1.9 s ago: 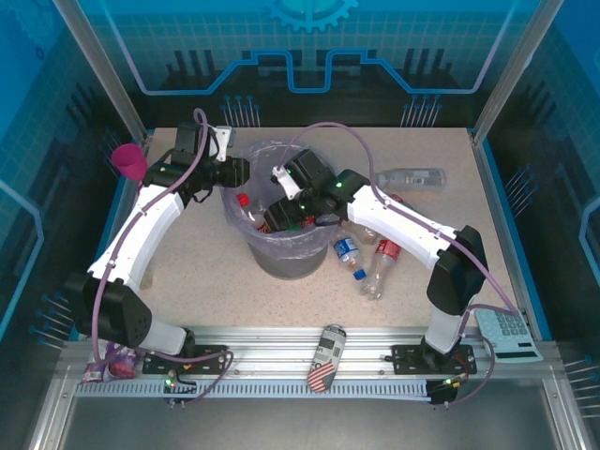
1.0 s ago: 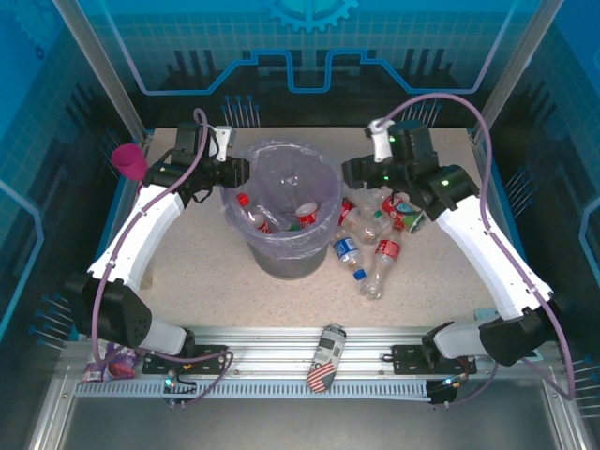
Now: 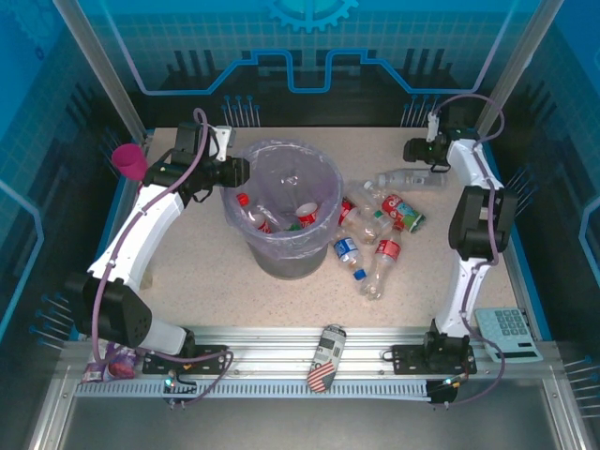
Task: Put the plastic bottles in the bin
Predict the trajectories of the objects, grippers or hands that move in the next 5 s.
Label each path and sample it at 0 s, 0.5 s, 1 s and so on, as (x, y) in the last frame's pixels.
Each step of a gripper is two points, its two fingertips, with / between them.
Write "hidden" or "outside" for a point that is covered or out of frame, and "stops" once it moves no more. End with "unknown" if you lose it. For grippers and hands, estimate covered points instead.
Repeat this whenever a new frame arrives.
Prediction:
clear bottle with white cap: (412, 179) (412, 180) (413, 186) (414, 187) (414, 187) (414, 186) (417, 177) (405, 145) (347, 144) (283, 167) (283, 183)
cola bottle with red cap and label: (383, 262) (384, 262) (384, 262) (384, 262) (384, 262) (383, 269) (389, 274) stops
robot's right gripper: (408, 155)/(430, 158) (414, 165)/(433, 171) (417, 185)/(441, 190) (412, 182)/(436, 166) (408, 190)/(425, 171) (402, 200)/(417, 185) (405, 191)/(417, 182) (410, 150)/(427, 144) (318, 139)/(334, 126) (265, 175)/(278, 162) (267, 184)/(281, 170)

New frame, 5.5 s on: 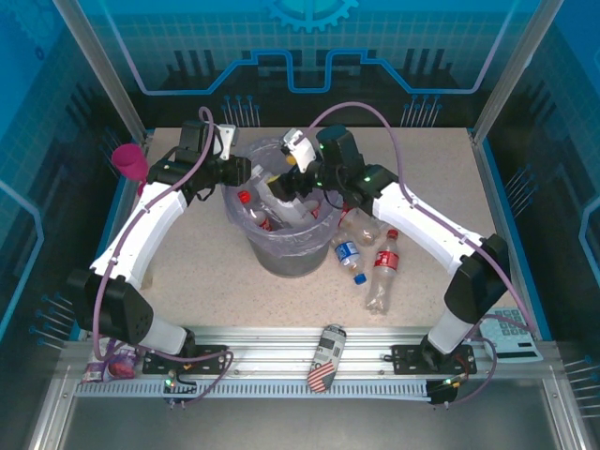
clear bottle with white cap: (282, 199) (283, 203) (285, 206) (286, 210) stops
blue-label bottle: (348, 255) (348, 255) (348, 255) (348, 255) (348, 255) (348, 255) (348, 255) (351, 251) (366, 231) (372, 213) (342, 205)
robot's right gripper: (270, 183)/(288, 163) (257, 187)/(264, 179) (258, 185)/(269, 172) (325, 169)/(345, 155) (342, 188)/(363, 181) (361, 213)/(385, 208) (357, 258)/(377, 254) (342, 259)/(362, 257) (345, 252)/(361, 250) (373, 208)/(391, 205) (325, 158)/(342, 147)

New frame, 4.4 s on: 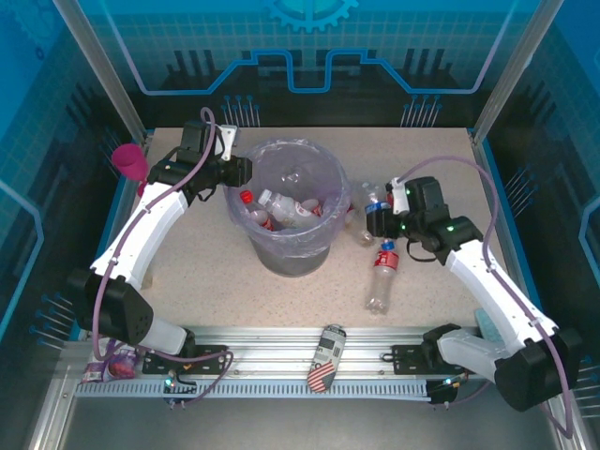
blue-label bottle: (378, 215) (348, 206) (318, 198) (296, 192) (303, 194) (311, 196) stops
clear bottle with green neck band: (366, 204) (366, 204) (366, 204) (366, 204) (366, 204) (366, 204) (366, 204) (366, 204) (366, 204) (373, 181) (381, 153)
robot's right gripper: (370, 220)/(388, 218) (344, 160)/(362, 151) (285, 187)/(298, 174) (285, 203)/(301, 185) (282, 202)/(302, 179) (331, 171)/(358, 150) (389, 182)/(416, 174) (362, 198)/(380, 192) (352, 203)/(371, 197) (354, 204)/(369, 198) (366, 154)/(384, 147)

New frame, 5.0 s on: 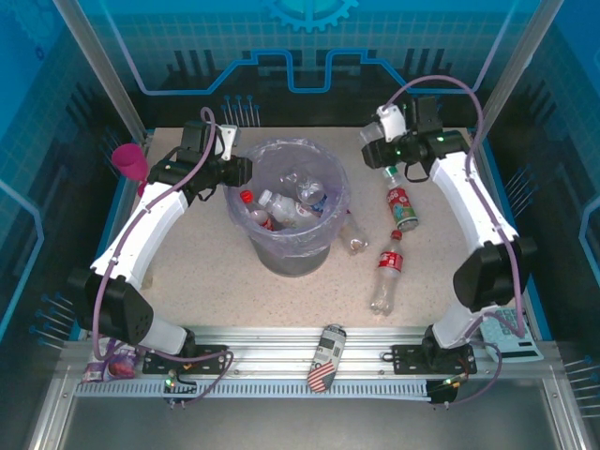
clear bottle with green neck band: (381, 153) (327, 137) (281, 180) (289, 196) (295, 205) stops
robot's right gripper: (366, 155)/(384, 148) (314, 142)/(331, 127) (271, 185)/(284, 174) (270, 196)/(289, 182) (274, 196)/(291, 182) (279, 195)/(290, 186) (279, 194)/(290, 186) (304, 175)/(322, 164) (378, 174)/(405, 171) (374, 192)/(403, 190) (374, 196)/(404, 194)

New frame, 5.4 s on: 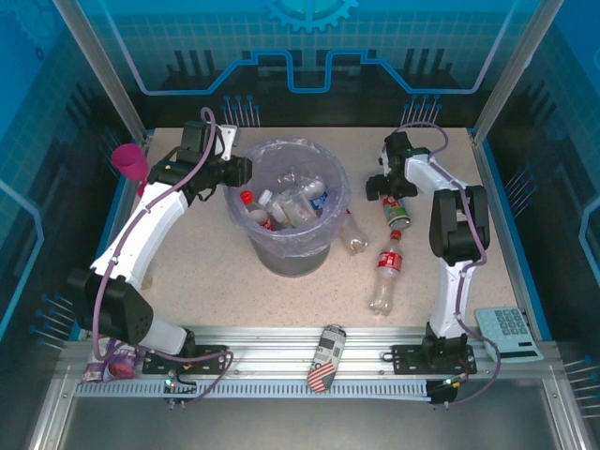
Qoo bottle with red and green label: (393, 199) (391, 200) (396, 166) (342, 146) (300, 138) (285, 150) (279, 165) (270, 178) (274, 184) (279, 185) (279, 186)
robot's right gripper: (374, 197)/(400, 194) (378, 196)/(396, 194) (385, 159)/(403, 158) (339, 132)/(353, 120) (289, 141)/(294, 124) (281, 155)/(282, 137) (287, 176)/(287, 140) (281, 157)/(283, 143) (259, 181)/(260, 175) (259, 178)/(265, 159) (315, 169)/(337, 147)

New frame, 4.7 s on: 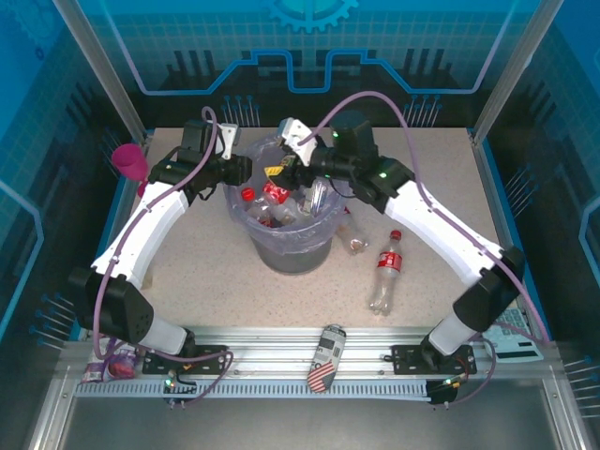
cola bottle with red cap and label: (387, 274) (387, 274) (387, 274) (387, 274) (390, 257) (394, 230) (369, 211) (337, 195) (305, 178) (300, 184) (296, 186)
robot's right gripper: (268, 170)/(279, 144) (347, 177)/(374, 161) (389, 220)/(419, 221) (381, 256)/(411, 260) (379, 259)/(400, 264) (385, 231)/(403, 235) (388, 135)/(404, 135) (302, 136)/(315, 135) (287, 164)/(301, 162) (291, 163)/(317, 155) (295, 170)/(310, 163)

